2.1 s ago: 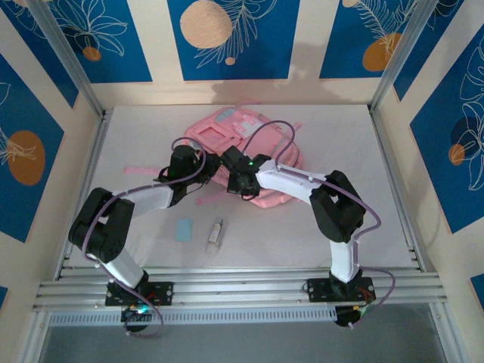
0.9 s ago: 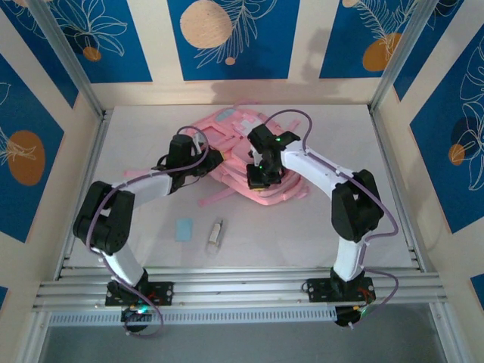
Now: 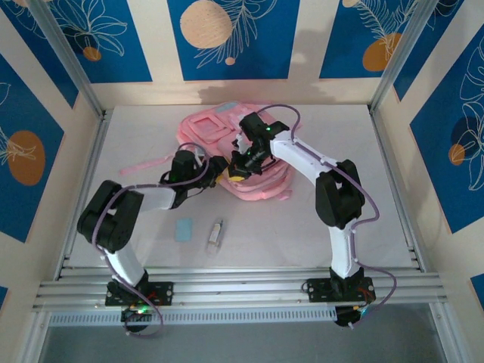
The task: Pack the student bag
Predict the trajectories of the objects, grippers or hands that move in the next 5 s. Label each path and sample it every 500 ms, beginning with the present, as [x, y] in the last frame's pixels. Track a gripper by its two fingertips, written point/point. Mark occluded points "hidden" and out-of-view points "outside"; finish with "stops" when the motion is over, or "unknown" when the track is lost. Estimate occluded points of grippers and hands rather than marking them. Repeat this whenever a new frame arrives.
robot's left gripper: [225, 172]/[230, 164] [233, 168]/[233, 167] [233, 171]/[234, 171] [230, 174]/[230, 174] [227, 174]/[227, 174] [227, 173]/[227, 173] [226, 174]/[226, 173] [226, 174]/[227, 173] [226, 175]/[226, 175] [223, 171]/[223, 170] [203, 157]/[210, 152]
robot's right gripper: [230, 179]/[230, 179] [242, 183]/[242, 183] [246, 186]/[246, 186] [253, 184]/[254, 184] [254, 191]/[258, 190] [233, 188]/[240, 188] [233, 191]/[238, 190] [236, 191]/[236, 190] [249, 196]/[250, 196] [278, 181]/[279, 181] [250, 188]/[251, 188]

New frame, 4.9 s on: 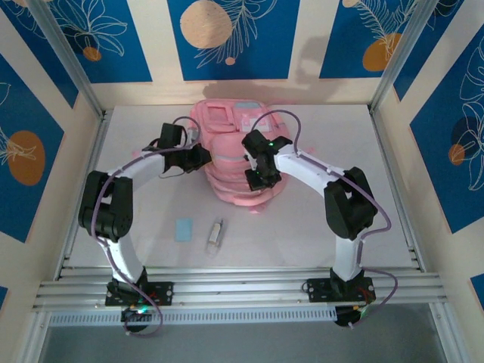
pink backpack: [241, 150] [242, 151] [240, 149] [245, 148] [247, 149] [247, 151] [248, 151] stops
robot's left gripper: [211, 160]/[212, 159] [188, 166]/[201, 156] [198, 180]/[206, 170] [209, 175]/[209, 175] [214, 177]/[214, 177] [213, 177]/[213, 177] [213, 179]/[213, 179] [208, 176]/[214, 169] [207, 172]/[214, 162] [211, 159]/[218, 149] [231, 169]/[237, 156]
robot's right gripper: [257, 188]/[258, 187] [224, 185]/[224, 185] [215, 181]/[215, 181] [232, 186]/[232, 186] [241, 186]/[241, 186] [238, 187]/[238, 187] [242, 191]/[243, 191] [239, 184]/[240, 184] [241, 185]/[241, 185] [252, 172]/[252, 172] [247, 176]/[247, 177]

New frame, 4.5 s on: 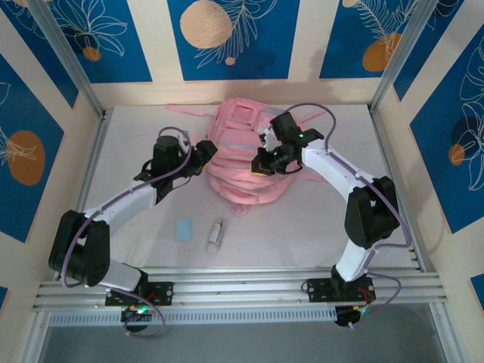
robot's left gripper: [211, 158]/[218, 148] [231, 169]/[237, 156] [229, 182]/[236, 168] [236, 176]/[237, 174] [235, 177]/[235, 177] [235, 177]/[235, 177] [234, 177]/[234, 176] [235, 176]/[235, 175] [237, 173]/[237, 173] [232, 174]/[232, 173] [230, 177]/[235, 167]
robot's right gripper: [252, 172]/[252, 172] [247, 177]/[247, 177] [243, 182]/[243, 182] [241, 185]/[242, 185] [246, 190]/[246, 190] [243, 192]/[243, 192] [242, 197]/[247, 196] [239, 193]/[248, 192] [244, 190]/[245, 190] [271, 195]/[271, 195] [248, 192]/[254, 192]

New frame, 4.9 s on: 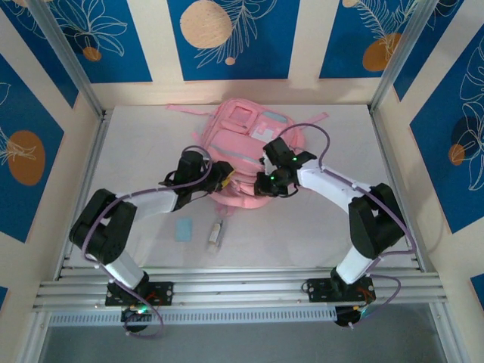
robot's left gripper: [231, 176]/[235, 170] [213, 180]/[221, 168] [216, 171]/[216, 171] [218, 171]/[218, 171] [222, 171]/[228, 160] [230, 167]/[232, 164] [233, 167]/[233, 166] [232, 170]/[233, 169] [230, 171]/[230, 170] [228, 171]/[228, 171] [223, 171]/[223, 171]
robot's right gripper: [257, 193]/[260, 193] [234, 187]/[244, 187] [240, 185]/[248, 185] [249, 176]/[250, 176] [250, 170]/[250, 170] [247, 177]/[247, 178] [258, 177]/[259, 177] [259, 181]/[259, 181] [241, 181]/[242, 181] [253, 185]/[253, 185] [280, 178]/[280, 178]

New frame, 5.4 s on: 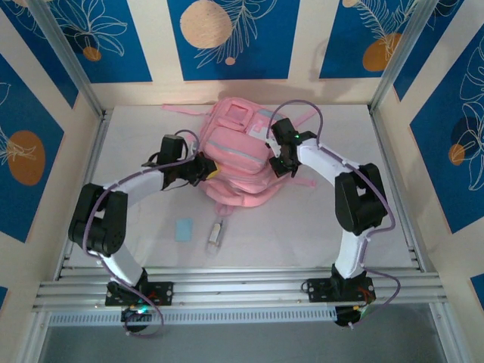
robot's left gripper: [218, 169]/[218, 169] [218, 170]/[218, 170] [215, 172]/[215, 171] [214, 171]/[215, 171] [214, 171]/[214, 171] [211, 168]/[211, 168] [203, 152]/[212, 147] [214, 157]/[230, 156] [216, 166]/[233, 167] [208, 158]/[227, 161] [198, 154]/[217, 157]
robot's right gripper: [282, 168]/[283, 168] [282, 146]/[282, 146] [277, 149]/[285, 145] [244, 148]/[260, 145] [255, 144]/[266, 145] [262, 148]/[263, 148] [255, 160]/[255, 160] [244, 156]/[244, 156] [239, 155]/[239, 155] [235, 152]/[235, 152] [239, 152]/[240, 153]

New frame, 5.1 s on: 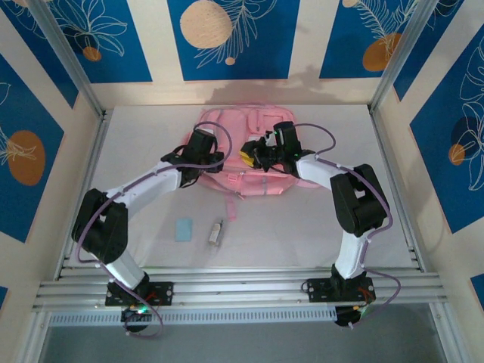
robot's left gripper: [198, 156]/[217, 158] [210, 163]/[226, 162] [205, 162]/[217, 160] [203, 159]/[207, 158] [206, 158]/[206, 158] [223, 169]/[223, 169] [230, 173]/[230, 173] [230, 176]/[230, 176] [230, 174]/[230, 174] [229, 174]/[229, 174] [227, 173]/[227, 173]
robot's right gripper: [239, 152]/[242, 157] [235, 148]/[240, 155] [233, 148]/[239, 154] [232, 148]/[238, 154] [235, 150]/[240, 155] [254, 143]/[262, 149] [254, 162]/[262, 170] [241, 163]/[247, 172] [242, 158]/[247, 167] [243, 164]/[243, 164] [249, 165]/[249, 165]

